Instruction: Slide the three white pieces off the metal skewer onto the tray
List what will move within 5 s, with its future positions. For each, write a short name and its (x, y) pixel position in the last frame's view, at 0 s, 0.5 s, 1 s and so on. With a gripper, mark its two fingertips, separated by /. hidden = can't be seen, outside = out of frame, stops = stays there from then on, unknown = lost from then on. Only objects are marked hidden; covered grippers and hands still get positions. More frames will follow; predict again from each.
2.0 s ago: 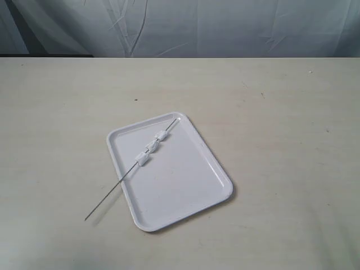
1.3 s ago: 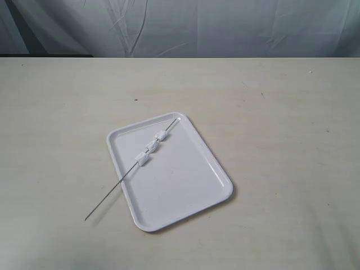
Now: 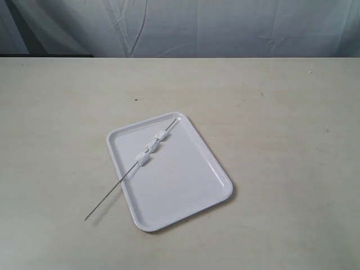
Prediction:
metal skewer: (130, 170) (130, 170) (130, 170) (130, 170) (130, 170) (130, 170) (130, 170) (138, 174) (131, 171) (123, 168) (119, 179)
small white piece: (161, 136) (161, 136) (161, 136) (161, 136) (161, 136) (161, 136) (161, 136) (174, 142) (166, 130) (159, 118) (158, 125)
small white piece: (152, 146) (152, 146) (152, 146) (152, 146) (152, 146) (152, 146) (152, 146) (163, 152) (156, 143) (148, 133) (148, 140)
small white piece: (142, 159) (142, 159) (142, 159) (142, 159) (142, 159) (142, 159) (142, 159) (151, 164) (144, 157) (137, 150) (136, 158)
robot's left gripper: outside outside outside (77, 138)/(89, 141) (92, 182)/(109, 193) (99, 197)/(115, 209) (103, 199)/(110, 204) (110, 205)/(110, 205) (112, 191)/(113, 191) (99, 208)/(100, 208) (97, 223)/(97, 224)
robot's right gripper: outside outside outside (245, 78)/(265, 81) (212, 113)/(231, 114) (211, 116)/(230, 117) (212, 117)/(230, 118) (209, 116)/(228, 118) (191, 132)/(216, 137) (150, 129)/(171, 141) (138, 112)/(158, 124)

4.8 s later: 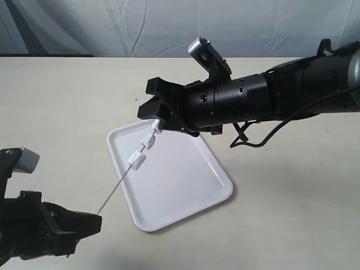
metal skewer: (120, 181) (118, 177) (114, 173) (118, 174) (118, 175) (115, 175) (110, 179) (105, 187) (98, 192) (98, 193) (106, 191)
small white piece: (158, 125) (158, 124) (155, 121) (159, 122) (161, 123) (159, 121) (154, 108) (152, 96) (155, 95) (145, 149) (138, 178)
small white piece: (148, 141) (148, 139) (143, 135) (148, 135) (150, 137) (146, 137) (136, 139) (126, 146) (114, 155) (112, 158) (122, 157)
small white piece: (136, 160) (136, 156) (131, 152) (136, 153) (137, 154) (134, 154) (125, 157) (116, 166) (106, 173) (105, 174) (115, 173)
robot's left gripper: (96, 223)/(97, 223) (94, 216)/(94, 217) (90, 210)/(91, 211) (92, 213)/(93, 213) (92, 213)/(93, 213) (88, 210)/(89, 210) (87, 224)/(87, 224) (84, 236)/(85, 236) (77, 245)/(78, 245) (81, 246)/(82, 247) (88, 237)/(89, 237)
robot's right gripper: (138, 112)/(159, 124) (137, 113)/(158, 124) (141, 115)/(161, 126) (146, 114)/(167, 125) (149, 123)/(161, 130) (149, 125)/(157, 130) (144, 114)/(151, 118) (142, 99)/(149, 103) (145, 100)/(153, 104) (142, 158)/(157, 163) (118, 160)/(135, 165)

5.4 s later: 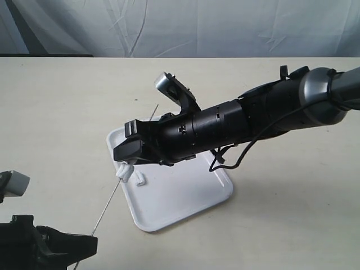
metal skewer: (115, 190) (111, 186) (108, 186) (105, 191) (101, 192) (95, 186) (101, 171) (110, 161) (113, 157) stops
small white piece: (132, 156) (127, 153) (125, 147) (136, 122) (150, 96) (143, 195) (145, 199) (147, 201) stops
small white piece: (125, 172) (120, 170) (114, 172) (111, 178) (107, 178) (101, 170) (108, 155) (115, 145) (118, 142) stops
robot's left gripper: (92, 245)/(93, 245) (89, 241)/(90, 241) (88, 242)/(89, 243) (85, 252)/(86, 252) (84, 252)/(84, 253) (80, 242)/(81, 242) (90, 219)/(90, 219) (99, 209)/(100, 209) (102, 205)/(103, 205) (107, 205)/(107, 205) (106, 207)/(107, 207)
robot's right gripper: (114, 156)/(130, 160) (115, 154)/(126, 158) (118, 154)/(124, 156) (128, 121)/(134, 123) (149, 86)/(154, 89) (141, 155)/(148, 155) (118, 155)/(136, 158) (107, 145)/(124, 150) (112, 142)/(122, 145) (113, 141)/(122, 143) (114, 141)/(120, 143)

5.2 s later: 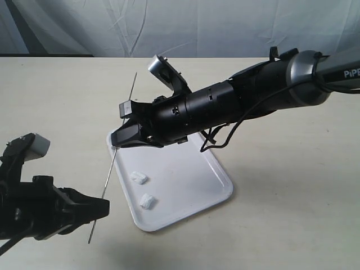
metal skewer: (114, 158) (104, 187) (95, 205) (99, 185) (115, 167) (145, 159) (161, 178) (173, 193) stops
small white piece: (117, 141) (118, 122) (118, 84) (142, 122) (156, 151) (157, 161) stops
robot's left gripper: (106, 209)/(106, 209) (98, 238)/(99, 238) outside (90, 256)/(91, 256) (107, 229)/(108, 229) (140, 215)/(140, 215) (147, 226)/(149, 226) (137, 214)/(147, 211) outside/(11, 56) outside outside
robot's right gripper: (113, 139)/(119, 141) (117, 127)/(123, 129) (112, 82)/(117, 84) (143, 131)/(149, 131) (149, 156)/(168, 155) (179, 140)/(197, 130) (188, 122)/(207, 110) (196, 94)/(215, 80) outside outside outside

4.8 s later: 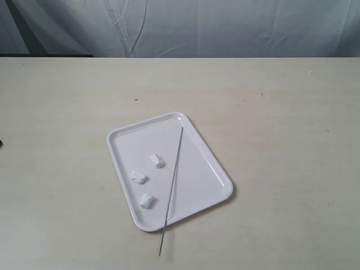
robot's right gripper: outside (356, 169)/outside (345, 187)/outside (344, 187)/outside outside outside outside outside stops

